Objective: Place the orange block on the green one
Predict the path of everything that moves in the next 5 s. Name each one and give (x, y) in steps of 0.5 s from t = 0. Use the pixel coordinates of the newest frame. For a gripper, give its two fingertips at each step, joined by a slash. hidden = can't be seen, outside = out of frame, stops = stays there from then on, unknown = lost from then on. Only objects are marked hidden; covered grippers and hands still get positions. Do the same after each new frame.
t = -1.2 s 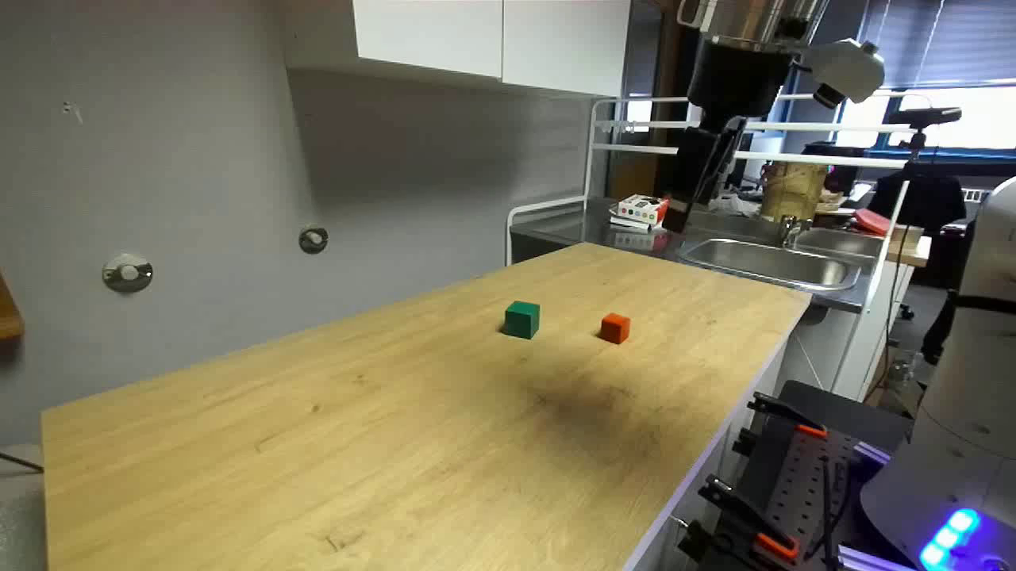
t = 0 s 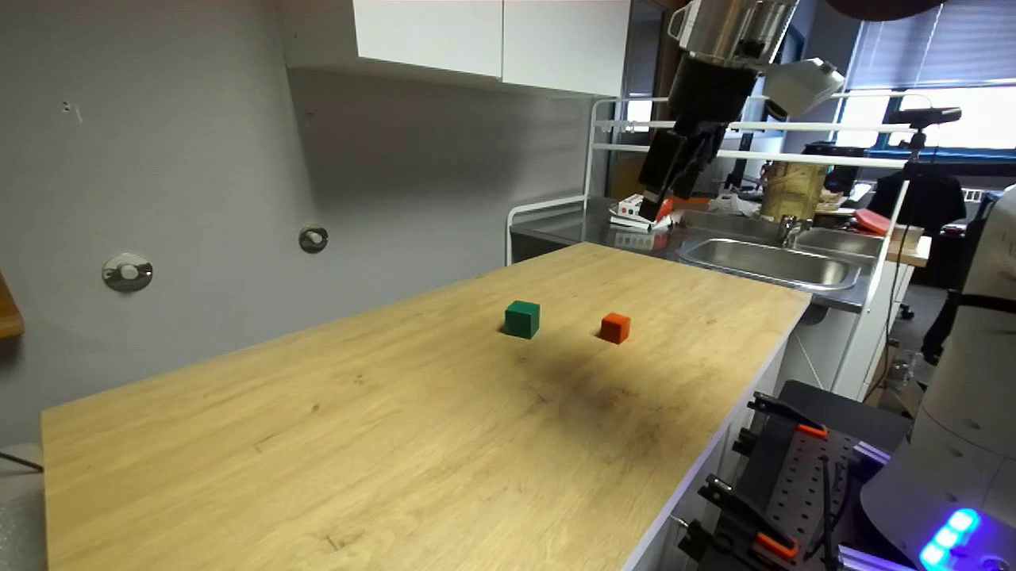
orange block: (614, 328) (614, 328) (614, 328) (614, 328) (614, 328) (614, 328) (614, 328) (614, 329) (611, 328) (592, 311) (550, 284)
gripper: (678, 195)/(647, 214) (672, 233)/(638, 244) (662, 286)/(628, 297) (643, 323)/(611, 336) (613, 313)/(590, 322) (604, 314)/(595, 317) (624, 323)/(597, 332) (624, 322)/(596, 331) (624, 337)/(609, 343) (603, 317)/(588, 323) (558, 284)/(544, 290)

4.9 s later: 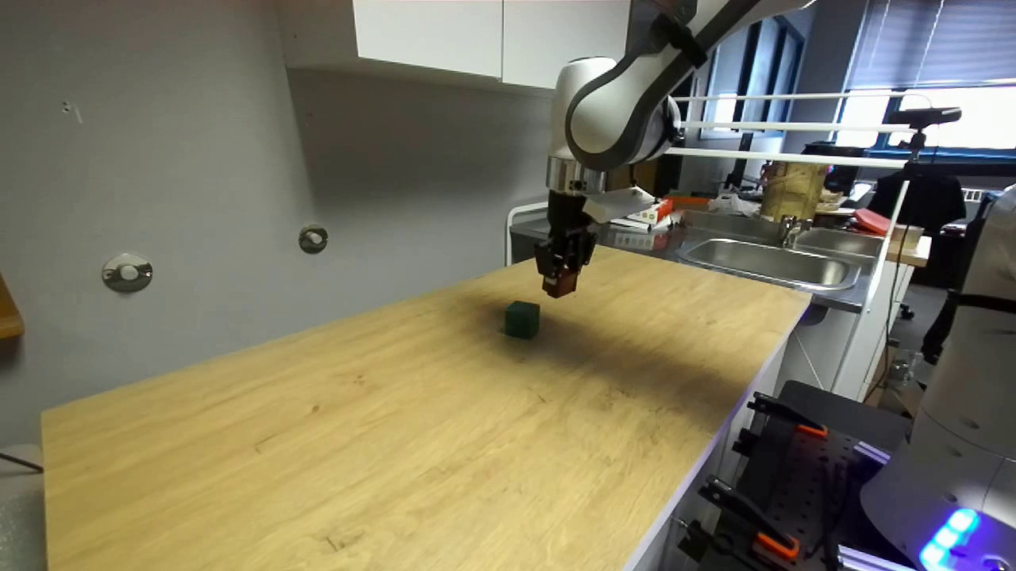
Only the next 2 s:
orange block: (559, 282) (528, 287) (521, 294) stops
gripper: (570, 288)/(556, 294) (537, 289)/(523, 296) (530, 299)/(516, 306) (535, 296)/(521, 303) (541, 297)/(519, 308)

